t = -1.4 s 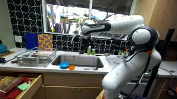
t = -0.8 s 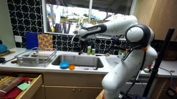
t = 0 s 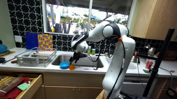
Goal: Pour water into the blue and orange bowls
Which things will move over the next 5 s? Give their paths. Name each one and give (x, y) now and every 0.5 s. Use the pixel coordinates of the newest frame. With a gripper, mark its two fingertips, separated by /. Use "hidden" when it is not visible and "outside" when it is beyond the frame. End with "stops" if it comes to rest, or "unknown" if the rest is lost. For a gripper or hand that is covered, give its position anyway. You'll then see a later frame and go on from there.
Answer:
orange bowl: (72, 67) (73, 67) (73, 67) (75, 66) (80, 60) (79, 58) (75, 58) (73, 57) (72, 56) stops
gripper: (75, 63)/(71, 64) (74, 65)/(71, 66) (74, 66)/(73, 66) (77, 65)/(77, 65) (83, 59)/(83, 59) (82, 57)/(81, 58) (77, 58)/(77, 58) (75, 57)/(75, 57) (75, 56)/(74, 56) stops

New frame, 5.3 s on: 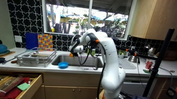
orange bowl: (72, 55) (71, 55) (71, 55) (71, 55) (72, 56) (73, 57) (75, 60) (76, 61) (75, 64) (75, 66) (75, 67)
gripper: (74, 56)/(73, 56) (74, 56)/(73, 56) (73, 56)/(73, 56) (73, 56)/(73, 56) (74, 57)/(73, 57) (76, 58)/(76, 58) (78, 59)/(78, 59) (79, 61)/(78, 61) (78, 63)/(77, 63) (77, 64)/(77, 64) (77, 66)/(77, 66)

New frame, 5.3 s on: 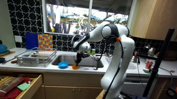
blue bowl: (63, 65) (63, 65) (63, 65) (63, 65) (63, 65) (63, 65) (65, 63) (70, 59) (72, 57) stops
gripper: (77, 66)/(77, 66) (77, 66)/(76, 66) (79, 64)/(75, 65) (76, 61)/(72, 61) (72, 62)/(66, 62) (68, 64)/(65, 64) (68, 63)/(68, 63) (74, 58)/(74, 58) stops

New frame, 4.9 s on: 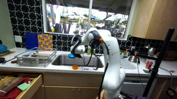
blue bowl: (72, 56) (72, 55) (72, 55) (72, 55) (72, 55) (71, 55) (68, 56) (66, 58) (66, 61) (66, 62) (65, 63)
gripper: (75, 58)/(74, 57) (75, 57)/(74, 57) (75, 57)/(75, 57) (75, 57)/(75, 56) (75, 56)/(75, 56) (74, 56)/(74, 56) (72, 57)/(72, 57) (69, 59)/(69, 59) (70, 61)/(69, 61) (70, 62)/(69, 62) (68, 63)/(67, 63)

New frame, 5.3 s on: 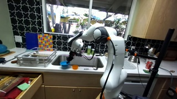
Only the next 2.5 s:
gripper: (68, 64)/(67, 64) (68, 64)/(67, 64) (68, 65)/(68, 65) (68, 65)/(68, 65) (69, 63)/(67, 64) (73, 60)/(69, 60)

